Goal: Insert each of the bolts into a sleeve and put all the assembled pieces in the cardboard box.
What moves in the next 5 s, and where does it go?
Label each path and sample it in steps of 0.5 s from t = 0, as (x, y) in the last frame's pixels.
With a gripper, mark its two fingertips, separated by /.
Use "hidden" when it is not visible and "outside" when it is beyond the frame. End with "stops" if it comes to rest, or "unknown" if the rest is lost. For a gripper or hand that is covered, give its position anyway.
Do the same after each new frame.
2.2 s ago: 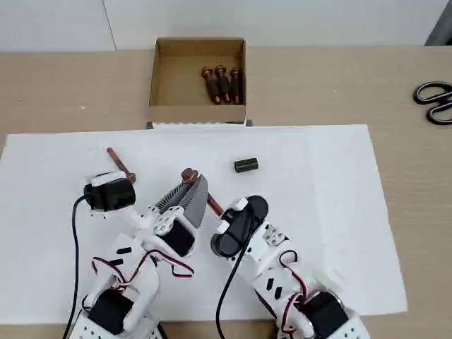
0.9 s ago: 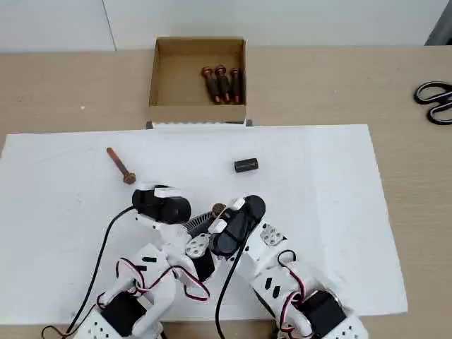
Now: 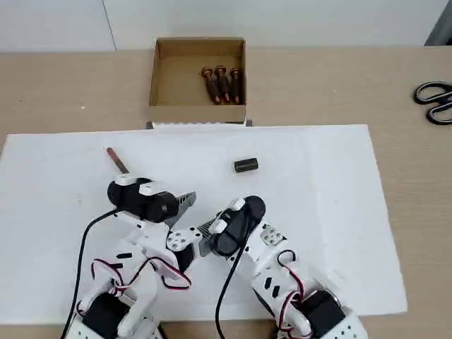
left gripper: (194, 194)/(222, 216) (152, 182)/(160, 181) (156, 188)/(165, 188) (159, 191)/(167, 191) (158, 190)/(167, 191) (157, 190)/(166, 191) (156, 189)/(165, 190) (154, 189)/(163, 189) (152, 188)/(161, 189) (138, 185)/(147, 185) (130, 183)/(138, 183)
right gripper: (231, 218)/(220, 227) (246, 206)/(234, 213) (261, 180)/(249, 187) (250, 114)/(237, 119) (232, 78)/(219, 83) (220, 80)/(208, 86) (209, 83)/(197, 89) (225, 109)/(218, 123) (240, 134)/(238, 157) (245, 149)/(245, 173) (243, 153)/(245, 175)

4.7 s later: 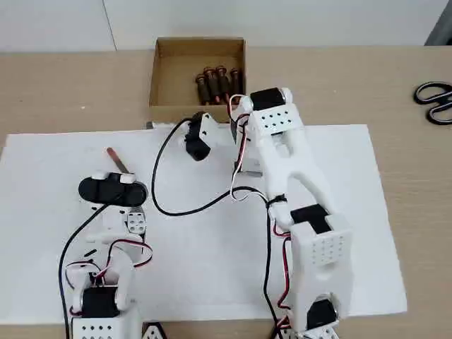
left gripper: (130, 183)/(138, 183) (130, 183)/(138, 183) (130, 183)/(138, 183) (131, 182)/(140, 182) (124, 183)/(133, 183) (118, 182)/(127, 182) (113, 176)/(125, 174) (107, 169)/(123, 163) (100, 161)/(121, 153) (103, 160)/(122, 152) (111, 163)/(125, 158)
right gripper: (244, 151)/(244, 175) (242, 155)/(246, 174) (243, 159)/(246, 172) (256, 145)/(253, 157) (297, 141)/(287, 151) (336, 177)/(324, 183) (350, 200)/(336, 204) (351, 202)/(337, 205) stops

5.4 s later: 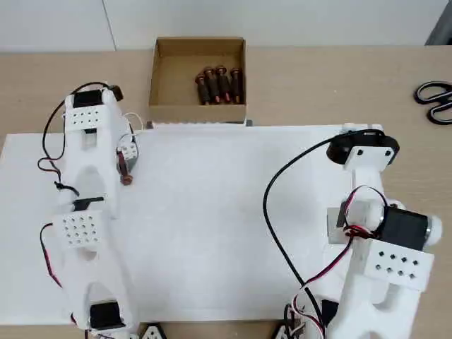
copper-coloured bolt: (123, 165) (129, 151) (135, 148) (129, 153) (131, 159) (133, 170) (133, 174) stops
left gripper: (118, 166)/(126, 163) (124, 153)/(133, 150) (130, 149)/(139, 150) (128, 157)/(132, 149) (130, 162)/(131, 149) (128, 166)/(130, 145) (119, 153)/(145, 127) (107, 149)/(139, 147) (103, 147)/(121, 167) (117, 149)/(129, 172) (130, 152)/(136, 176)

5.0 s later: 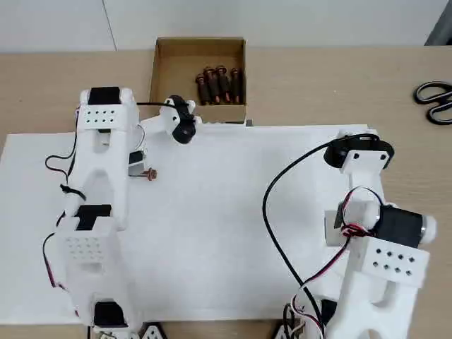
copper-coloured bolt: (133, 174) (133, 174) (133, 175) (133, 173) (129, 156) (122, 127) (114, 139) (119, 170) (144, 185) (175, 192) (200, 197)
black cylindrical sleeve: hidden hidden hidden hidden hidden (358, 195) (346, 199) (294, 201) (243, 216) (231, 216) (220, 217)
left gripper: (130, 152)/(136, 176) (136, 158)/(139, 178) (138, 167)/(141, 179) (138, 167)/(141, 176) (134, 147)/(138, 155) (122, 115)/(130, 120) (109, 126)/(120, 127) (105, 159)/(120, 154) (127, 175)/(141, 169) (159, 180)/(174, 175) (186, 183)/(201, 180)
right gripper: (350, 206)/(336, 208) (350, 206)/(336, 208) (350, 206)/(336, 208) (350, 206)/(336, 208) (354, 204)/(339, 205) (362, 198)/(348, 198) (352, 198)/(338, 201) (300, 198)/(287, 206) (249, 211)/(237, 220) (236, 212)/(224, 221) (225, 213)/(214, 222)

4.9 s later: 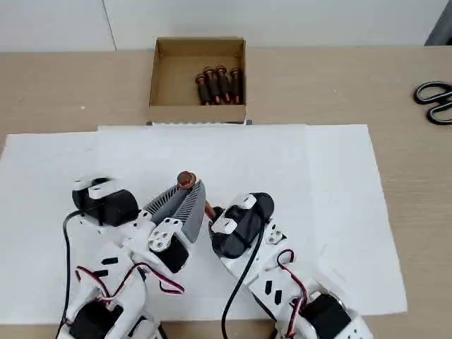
copper-coloured bolt: (199, 197) (203, 199) (205, 217) (207, 222) (209, 223) (218, 223) (220, 221) (230, 215) hidden hidden hidden
left gripper: (185, 184)/(201, 181) (189, 184)/(204, 182) (193, 204)/(209, 202) (195, 209)/(212, 209) (198, 210)/(214, 212) (194, 205)/(218, 223) (181, 196)/(207, 204) (140, 186)/(150, 186) (140, 189)/(149, 190) (140, 193)/(148, 194) (139, 196)/(148, 196)
right gripper: (225, 213)/(214, 222) (221, 217)/(210, 226) (220, 219)/(208, 229) (220, 220)/(208, 229) (220, 220)/(208, 229) (226, 219)/(215, 228) (228, 217)/(217, 226) (234, 202)/(222, 211) (223, 158)/(211, 166) (213, 114)/(201, 122) (205, 75)/(191, 86)

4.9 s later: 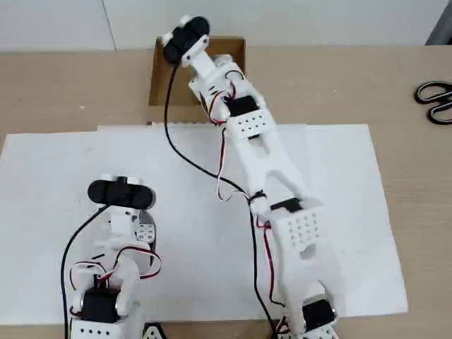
right gripper: (205, 79)/(193, 86) (206, 59)/(182, 88) (206, 47)/(183, 76) (203, 64)/(189, 73) (266, 45)/(254, 51) (330, 85)/(319, 87) (336, 161)/(325, 162) (317, 193)/(307, 194) (312, 194)/(303, 195) stops

